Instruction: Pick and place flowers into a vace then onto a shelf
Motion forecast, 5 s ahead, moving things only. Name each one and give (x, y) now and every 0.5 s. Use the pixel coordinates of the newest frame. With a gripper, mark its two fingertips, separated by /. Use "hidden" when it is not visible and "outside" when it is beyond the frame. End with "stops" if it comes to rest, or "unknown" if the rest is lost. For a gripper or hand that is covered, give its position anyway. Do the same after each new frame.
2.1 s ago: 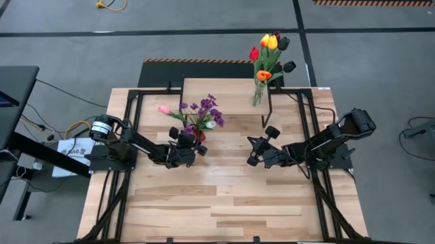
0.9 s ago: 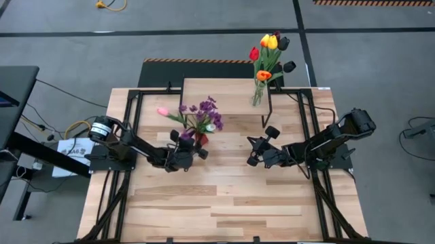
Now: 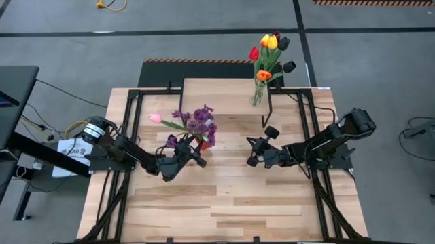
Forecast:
red vase with flowers: (195, 127) (188, 123) (177, 106) (175, 92) (177, 79) (176, 69) (183, 66) (188, 66) (189, 67) (192, 69) (193, 71)
robot's left gripper: (199, 134)/(204, 138) (193, 126)/(199, 131) (183, 112)/(189, 116) (182, 100)/(188, 104) (185, 89)/(191, 93) (183, 80)/(188, 83) (186, 77)/(192, 80) (190, 79)/(196, 82) (190, 81)/(195, 84) stops

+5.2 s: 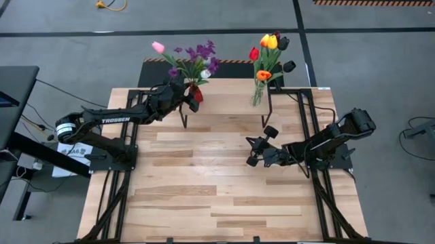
robot's left gripper: (192, 84)/(197, 87) (191, 84)/(200, 91) (191, 85)/(201, 93) (188, 88)/(197, 96) (188, 107)/(194, 119) (182, 133)/(184, 147) (183, 150)/(179, 164) (173, 142)/(169, 156) (167, 143)/(163, 158) (170, 144)/(166, 159) (170, 145)/(167, 160)
robot's right gripper: (247, 138)/(247, 138) (247, 138)/(247, 138) (246, 138)/(246, 138) (247, 138)/(247, 138) (246, 139)/(246, 139) (246, 142)/(246, 142) (254, 155)/(254, 155) (286, 146)/(286, 146) (281, 154)/(281, 154) (281, 167)/(281, 167) (283, 171)/(283, 171)

